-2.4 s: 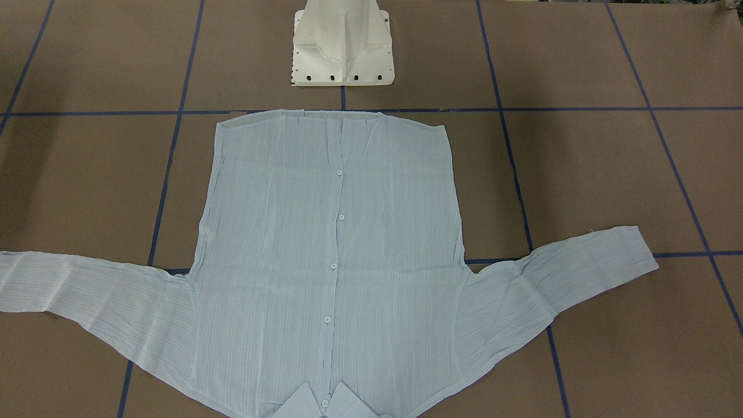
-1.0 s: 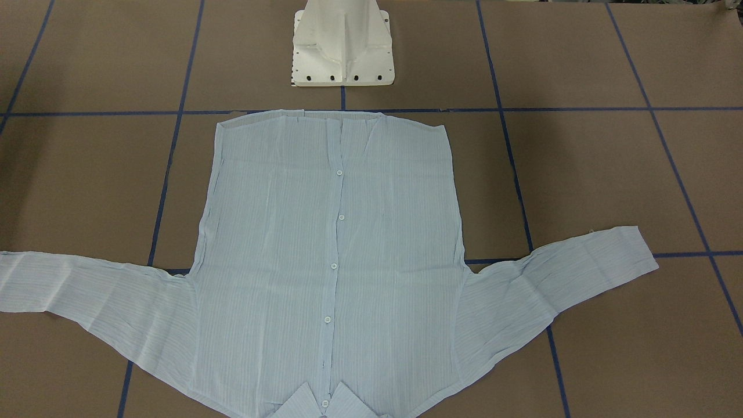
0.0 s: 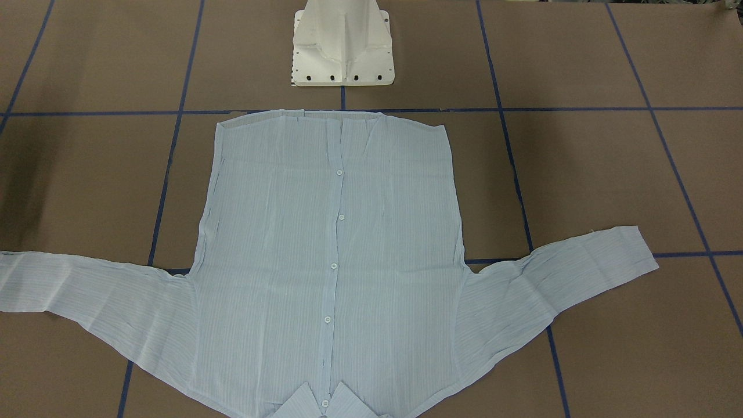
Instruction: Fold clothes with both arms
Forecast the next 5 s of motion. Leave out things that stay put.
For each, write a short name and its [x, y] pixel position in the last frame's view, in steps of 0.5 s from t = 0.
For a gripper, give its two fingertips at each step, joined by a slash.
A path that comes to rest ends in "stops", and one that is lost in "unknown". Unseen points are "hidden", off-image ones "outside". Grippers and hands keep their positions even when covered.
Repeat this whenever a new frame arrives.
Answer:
light blue button-up shirt: [327, 276] [327, 276] [327, 276] [327, 276] [327, 276] [327, 277] [327, 277] [327, 278] [328, 277] [337, 277] [346, 276]
robot's right gripper: outside [1, 263]/outside outside outside outside outside outside outside outside [79, 279]/[77, 279] [244, 286]/[242, 287]

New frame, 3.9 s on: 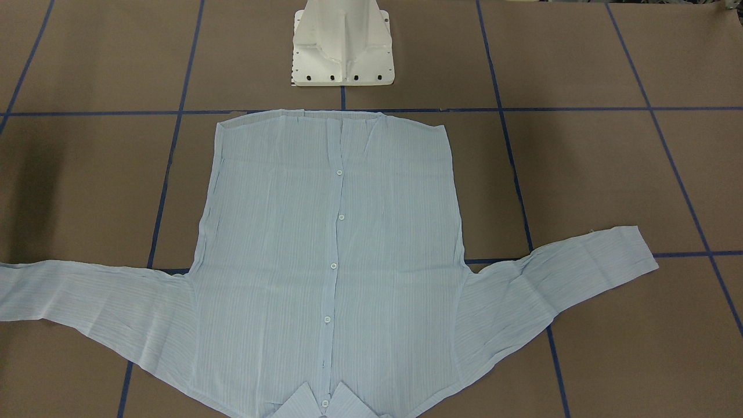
light blue button-up shirt: [327, 278] [336, 277] [345, 276] [354, 275] stops
robot's left gripper: outside outside outside outside outside outside outside outside/[742, 203] [688, 211]/[659, 218] [650, 216]/[627, 226] [647, 224]/[628, 233]
robot's right gripper: outside [58, 280]/[56, 280] [226, 284]/[225, 285] [322, 292]/[320, 293] [357, 290]/[355, 291] [386, 284]/[380, 287] [414, 271]/[380, 287] [393, 262]/[347, 277] [320, 254]/[270, 266] [273, 245]/[222, 257] [263, 245]/[212, 257]

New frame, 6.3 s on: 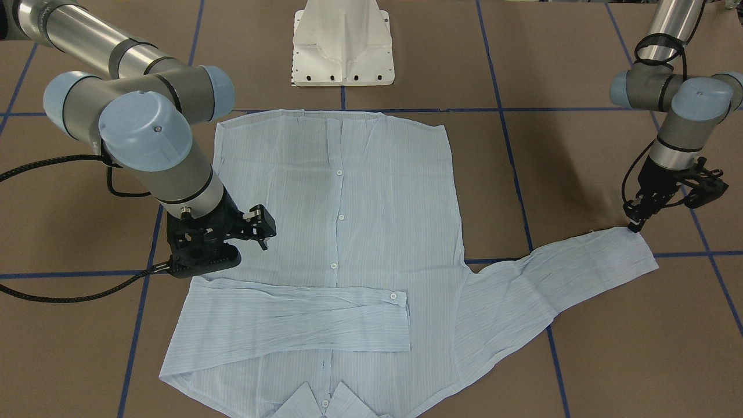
light blue button-up shirt: [354, 275] [353, 275] [353, 275] [352, 275] [339, 273] [329, 272] stops
robot's left gripper: [631, 230]/[631, 230] [628, 229]/[628, 229] [628, 239]/[627, 239] [592, 258]/[592, 258] [483, 265]/[482, 265] [357, 262]/[357, 262] [323, 249]/[322, 249] [291, 238]/[291, 238] [286, 244]/[285, 244] [276, 212]/[252, 216] [305, 217]/[269, 222]
robot's right gripper: [264, 246]/[214, 257] [256, 241]/[205, 253] [202, 237]/[150, 251] [124, 244]/[68, 261] [64, 239]/[6, 258] [52, 239]/outside [49, 241]/outside [47, 243]/outside [46, 243]/outside [47, 243]/outside [55, 239]/outside

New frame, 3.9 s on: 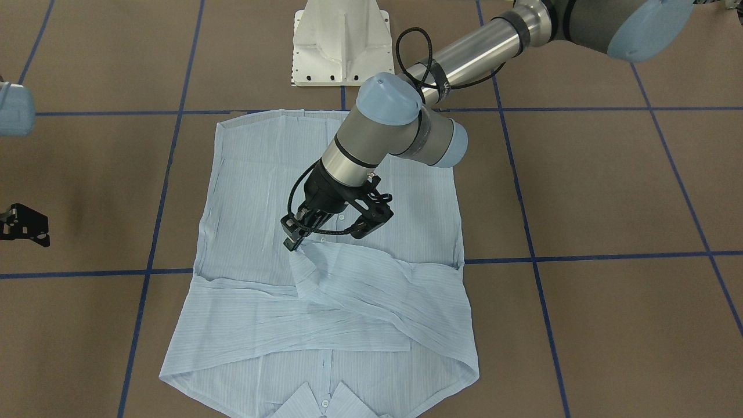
robot's left gripper: [288, 247]/[288, 247] [273, 213]/[253, 217] [303, 216]/[266, 221] [353, 204]/[319, 208] [410, 171]/[372, 172] [433, 156]/[395, 156] [439, 157]/[402, 157] stops
robot's right gripper: [46, 243]/outside [47, 243]/outside [54, 240]/outside [96, 212]/[43, 225] [176, 165]/[130, 172] [207, 137]/[168, 142] [227, 123]/[191, 128] [239, 125]/[204, 129] [237, 128]/[205, 130] stops

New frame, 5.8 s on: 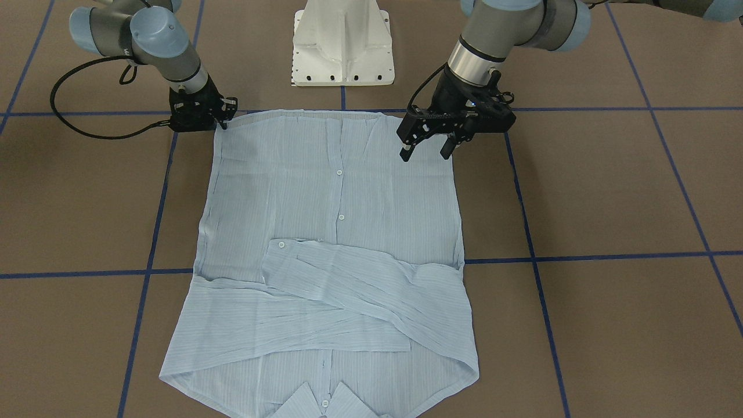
robot's left gripper: [442, 159]/[405, 160] [444, 160]/[407, 162] [460, 156]/[425, 160] [459, 127]/[430, 134] [457, 127]/[430, 136] [449, 134]/[429, 141] [449, 134]/[431, 141] [449, 134]/[433, 140] [447, 131]/[433, 136] [444, 131]/[433, 135] [439, 133]/[439, 133]

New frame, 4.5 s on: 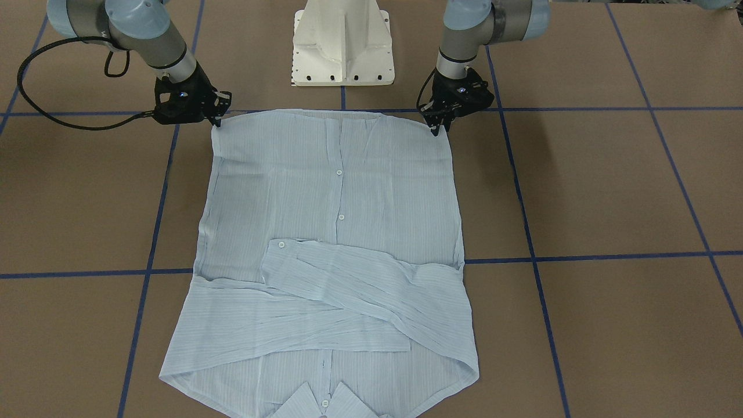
light blue button-up shirt: [327, 272] [327, 272] [327, 273] [326, 276] [326, 279] [325, 283] [325, 287] [325, 297] [324, 310] [324, 322] [324, 324]
robot's left gripper: [444, 131]/[433, 135] [439, 133]/[439, 133] [439, 132]/[439, 132] [443, 137]/[443, 137] [450, 142]/[450, 142] [455, 149]/[455, 149] [457, 153]/[457, 153] [475, 180]/[475, 180] [474, 235]/[474, 235] [498, 286]/[498, 286] [492, 329]/[492, 329]
robot's right gripper: [218, 125]/[218, 125] [217, 124]/[217, 124] [216, 124]/[216, 124] [206, 129]/[206, 129] [201, 130]/[200, 130] [197, 131]/[197, 131] [196, 145]/[196, 145] [186, 175]/[186, 175] [170, 228]/[170, 228] [156, 272]/[155, 272] [158, 304]/[157, 304]

